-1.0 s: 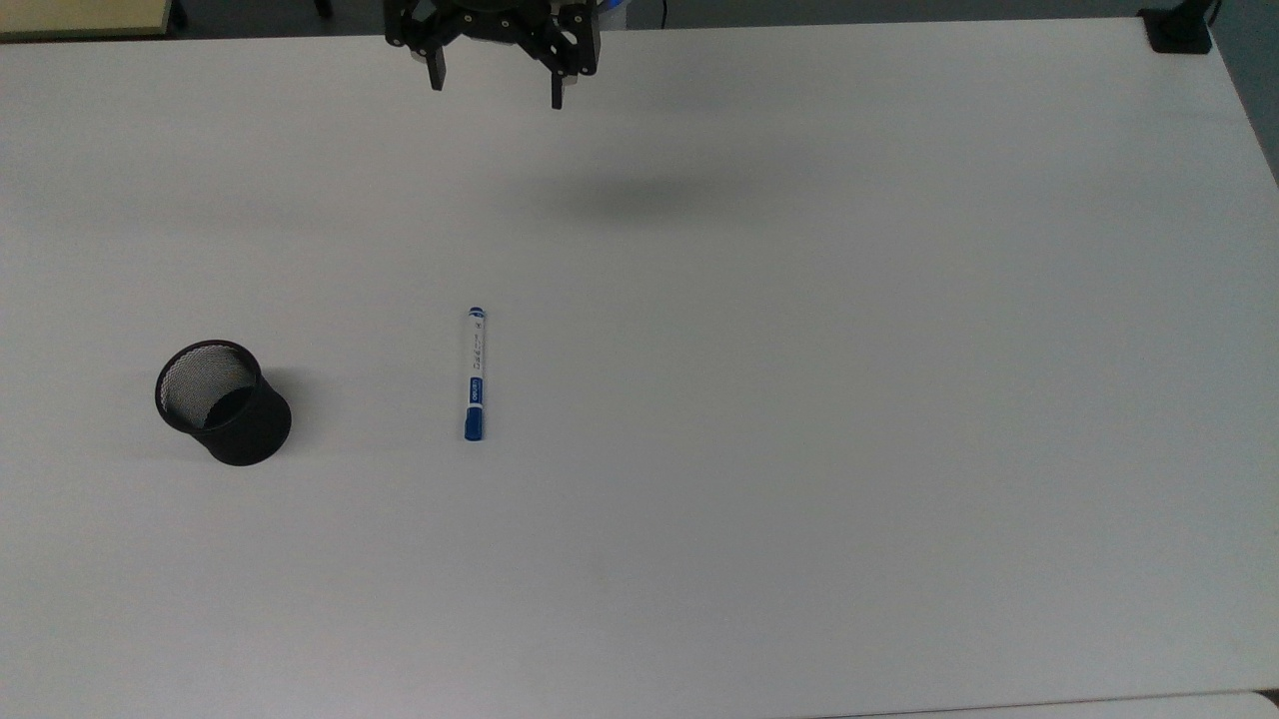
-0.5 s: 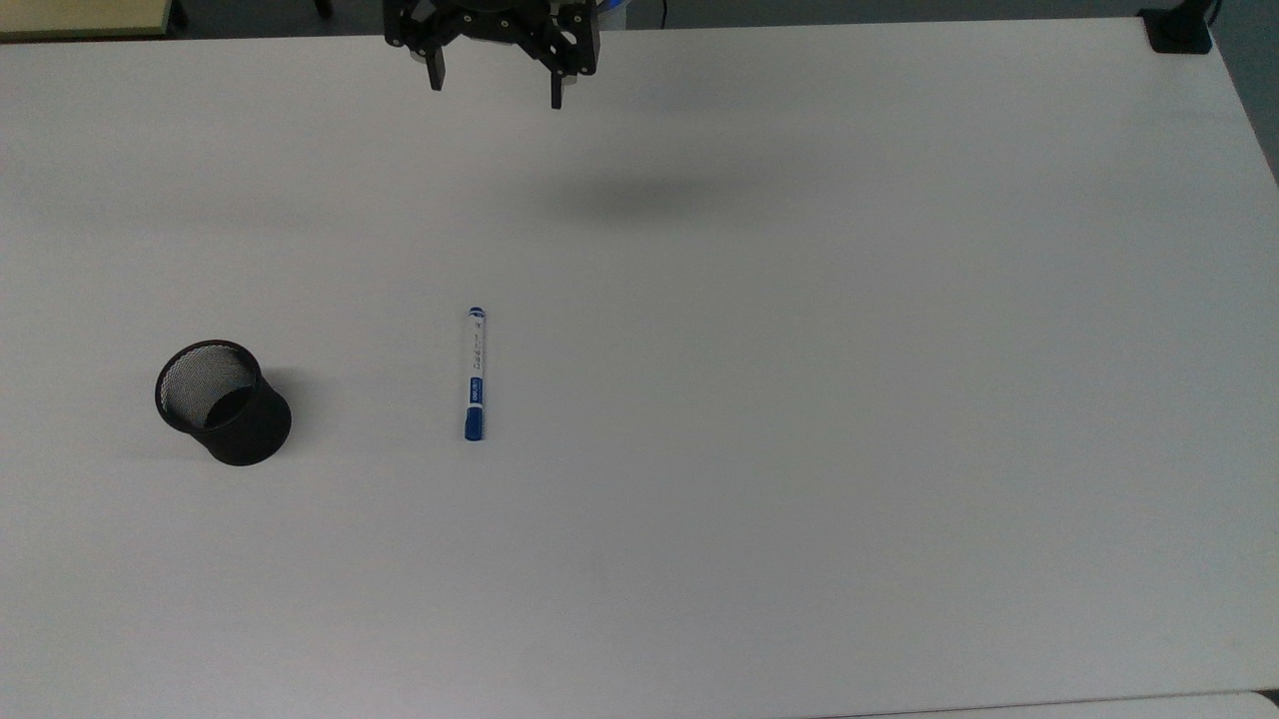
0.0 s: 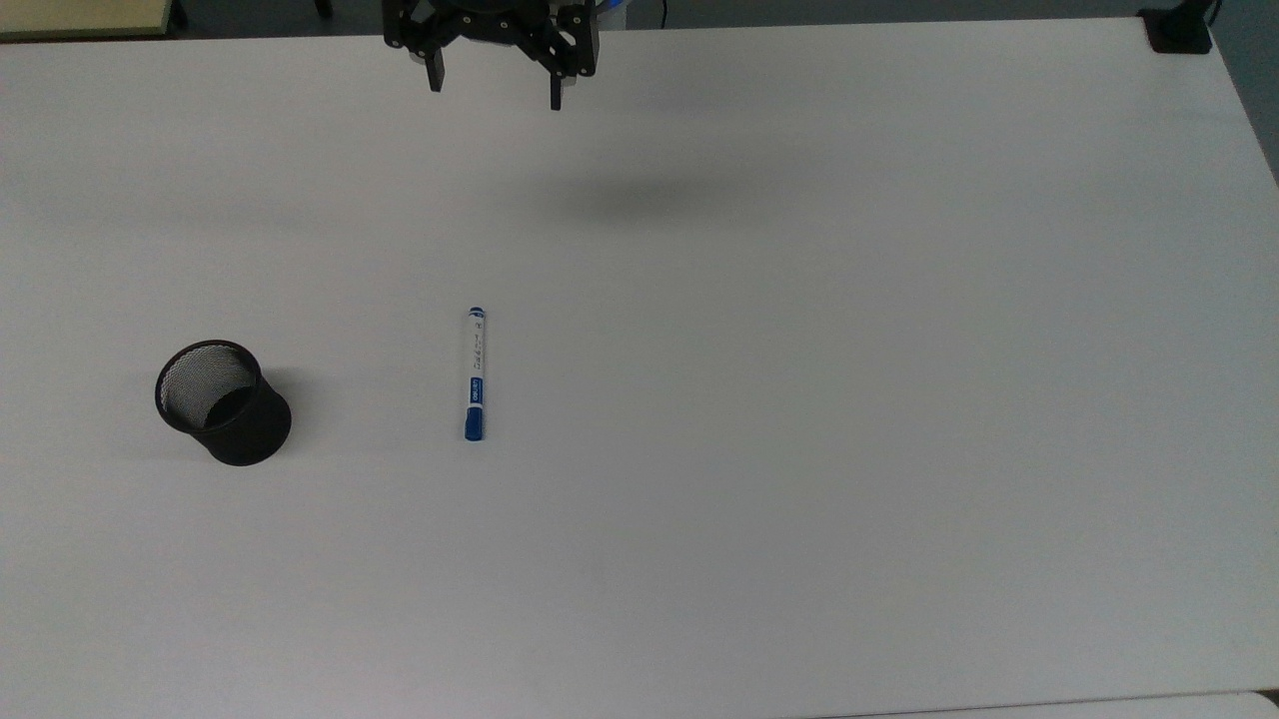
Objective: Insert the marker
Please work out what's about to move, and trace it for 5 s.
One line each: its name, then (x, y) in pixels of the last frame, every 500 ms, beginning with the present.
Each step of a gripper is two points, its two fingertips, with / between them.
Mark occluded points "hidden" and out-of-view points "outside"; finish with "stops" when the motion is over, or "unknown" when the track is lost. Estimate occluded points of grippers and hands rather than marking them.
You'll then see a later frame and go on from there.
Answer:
blue and white marker: (476, 373) (476, 373) (476, 373) (476, 373) (476, 373) (476, 373) (476, 374) (467, 376) (421, 385) (262, 399) (143, 403)
gripper: (441, 83)/(550, 99) (445, 147)/(553, 156) (450, 290)/(550, 296) (437, 371)/(522, 377) (451, 400)/(507, 403) (453, 402)/(493, 404) (452, 403)/(494, 405) (462, 406)/(477, 407) (415, 417)/(431, 419) (241, 420)/(259, 426) (102, 422)/(121, 429)

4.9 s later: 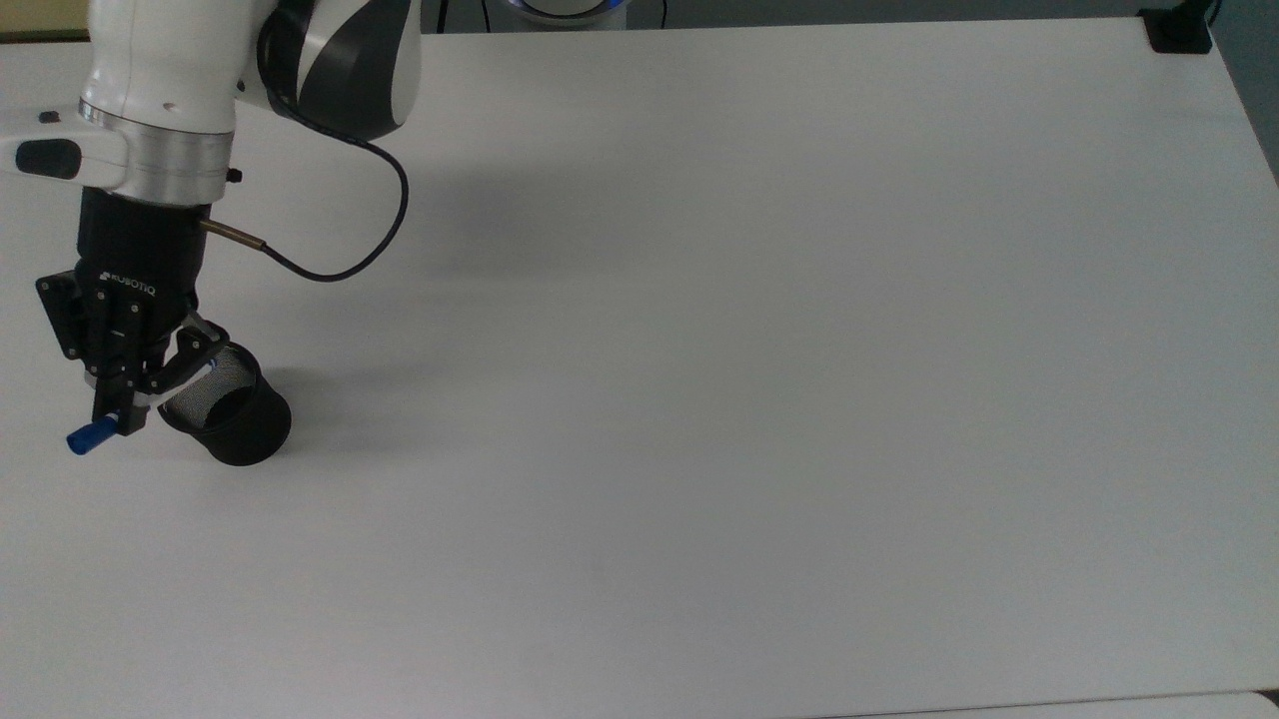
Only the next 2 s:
blue and white marker: (144, 403) (151, 402) (188, 402) (204, 405) (204, 405)
gripper: (112, 423)/(131, 430) (116, 422)/(134, 429) (136, 415)/(175, 430) (140, 393)/(242, 428) (381, 349)/(493, 367)

